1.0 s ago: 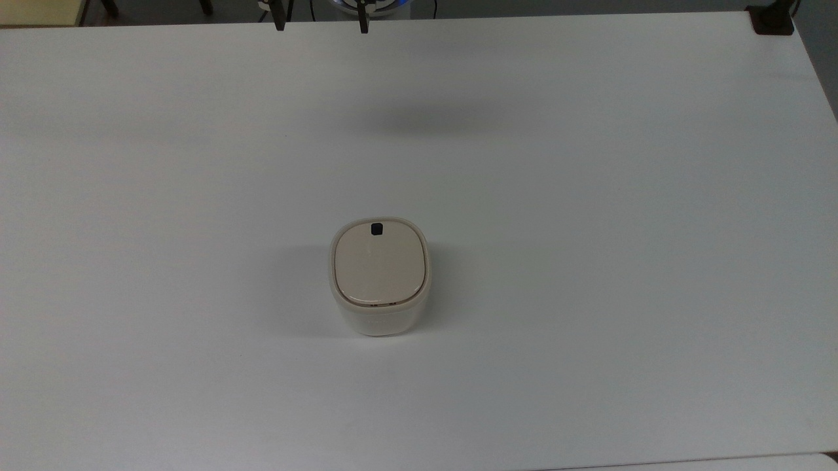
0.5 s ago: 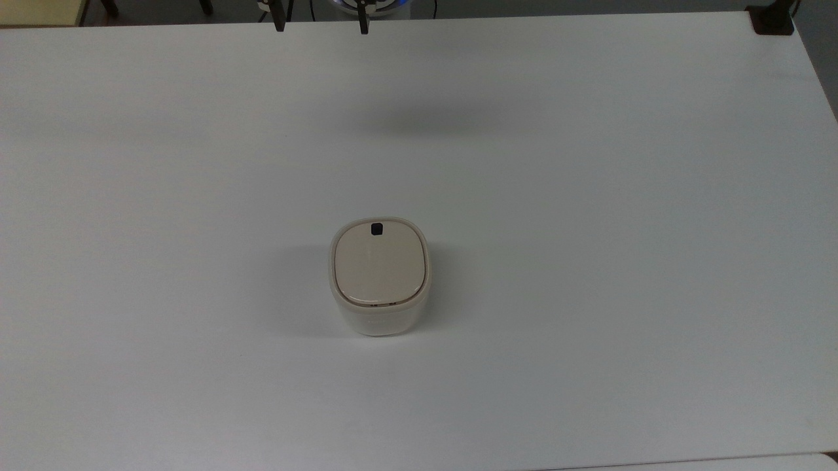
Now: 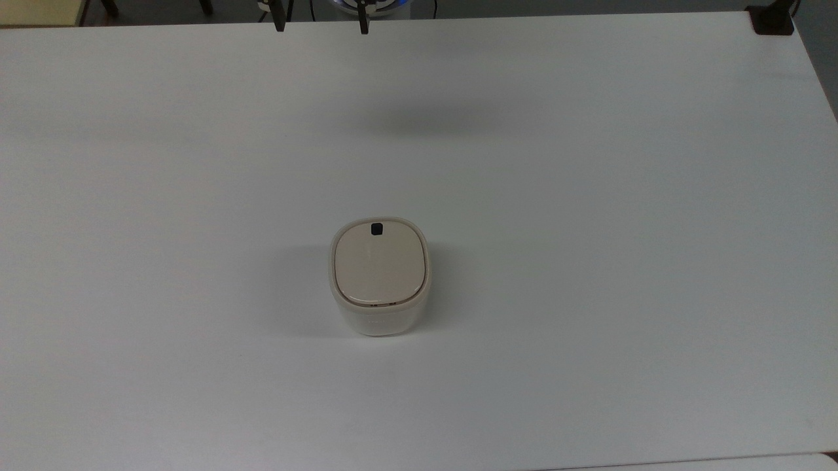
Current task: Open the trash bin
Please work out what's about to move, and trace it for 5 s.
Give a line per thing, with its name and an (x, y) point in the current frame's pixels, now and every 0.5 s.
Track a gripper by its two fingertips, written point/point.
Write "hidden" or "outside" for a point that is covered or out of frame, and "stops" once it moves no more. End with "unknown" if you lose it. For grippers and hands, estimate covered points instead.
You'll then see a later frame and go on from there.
gripper: (288, 32)/(362, 34) (287, 35)/(363, 31) (306, 62)/(346, 60) (342, 111)/(346, 111) (362, 158)/(366, 158) (369, 203)/(373, 204) (373, 237)/(376, 237) (372, 239)/(375, 240) (359, 190)/(368, 193) (332, 115)/(394, 134) (323, 45)/(391, 63)

